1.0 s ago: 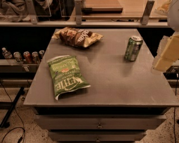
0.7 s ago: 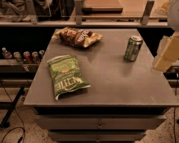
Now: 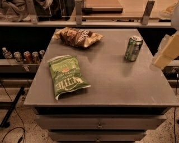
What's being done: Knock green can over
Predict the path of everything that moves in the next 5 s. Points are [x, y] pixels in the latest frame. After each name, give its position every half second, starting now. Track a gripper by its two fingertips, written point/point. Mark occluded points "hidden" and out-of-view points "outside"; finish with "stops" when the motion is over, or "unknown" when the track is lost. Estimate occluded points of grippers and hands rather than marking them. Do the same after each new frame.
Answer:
robot gripper: [154, 68]/[159, 15] [150, 67]/[161, 24] [145, 65]/[162, 30] [141, 63]/[161, 34] [138, 62]/[158, 34] [134, 61]/[156, 35] [133, 59]/[157, 36] [128, 59]/[152, 39] [123, 59]/[146, 41] [119, 56]/[139, 41] [117, 53]/[133, 42]

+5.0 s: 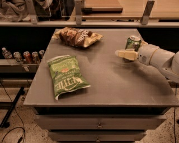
green soda can: [132, 49] [133, 47] [133, 45] [135, 41] [137, 35] [136, 33] [132, 33] [130, 38] [129, 44] [128, 49] [127, 54]
robot gripper: [117, 53]/[133, 42] [119, 50]/[133, 40] [121, 47]/[133, 38] [124, 44]/[134, 35] [127, 41]/[135, 30] [126, 41]/[132, 29] [126, 45]/[128, 30] [127, 50]/[124, 36] [130, 56]/[122, 44] [130, 60]/[121, 48] [129, 65]/[120, 53]

